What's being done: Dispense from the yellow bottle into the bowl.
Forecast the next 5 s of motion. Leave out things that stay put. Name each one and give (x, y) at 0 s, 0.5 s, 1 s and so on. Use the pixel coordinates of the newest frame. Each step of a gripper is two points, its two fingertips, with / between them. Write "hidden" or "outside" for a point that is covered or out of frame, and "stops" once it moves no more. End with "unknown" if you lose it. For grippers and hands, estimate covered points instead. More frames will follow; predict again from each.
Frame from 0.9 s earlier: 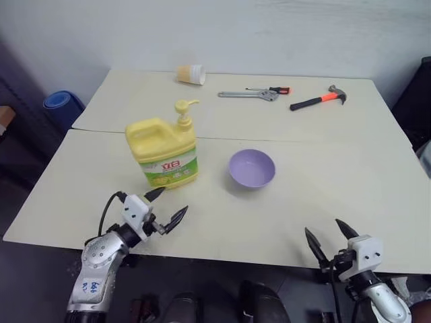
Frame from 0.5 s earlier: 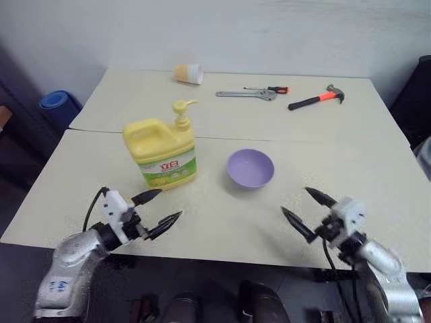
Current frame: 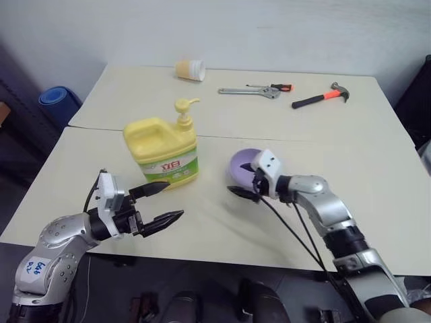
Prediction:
purple bowl: (251, 168) (248, 165) (247, 155) (251, 161) (252, 172) (252, 175) (251, 176) (243, 132) (218, 108) (209, 102) (207, 100)
left gripper: (170, 184)/(185, 211) (170, 174)/(185, 203) (158, 130)/(174, 164) (156, 108)/(170, 143) (168, 142)/(177, 177) (173, 166)/(182, 199) (173, 172)/(181, 202) (162, 109)/(174, 138) (176, 75)/(181, 81) (184, 86)/(186, 89) (178, 85)/(180, 87)
right gripper: (240, 166)/(226, 187) (230, 172)/(225, 181) (239, 167)/(235, 173) (249, 176)/(246, 181) (248, 183)/(244, 196) (248, 187)/(243, 199) (245, 189)/(241, 196) (239, 151)/(235, 157) (217, 124)/(214, 133) (207, 118)/(203, 127) (203, 115)/(200, 124)

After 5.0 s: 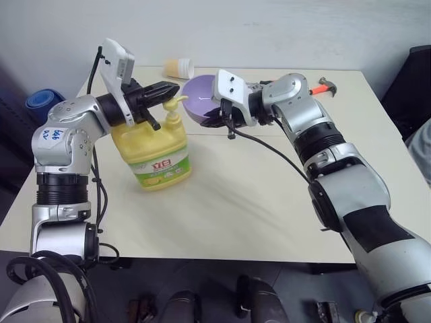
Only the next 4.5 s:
purple bowl: (207, 100) (203, 100) (200, 101) (199, 100) (198, 100) (197, 100) (205, 99) (247, 112) (298, 174) (305, 176)
left gripper: (178, 85)/(180, 87) (178, 88)/(180, 91) (177, 93)/(179, 95) (176, 97)/(178, 100) (175, 100)/(177, 102) (176, 102)/(178, 105) (169, 106)/(171, 109) (149, 135)/(151, 138) (152, 198)/(155, 203) (143, 196)/(155, 217)
right gripper: (203, 115)/(200, 124) (199, 115)/(196, 124) (197, 115)/(194, 125) (196, 114)/(193, 124) (196, 114)/(193, 124) (195, 114)/(192, 123) (202, 113)/(198, 123) (243, 126)/(237, 135) (292, 183)/(287, 194) (296, 174)/(290, 207)

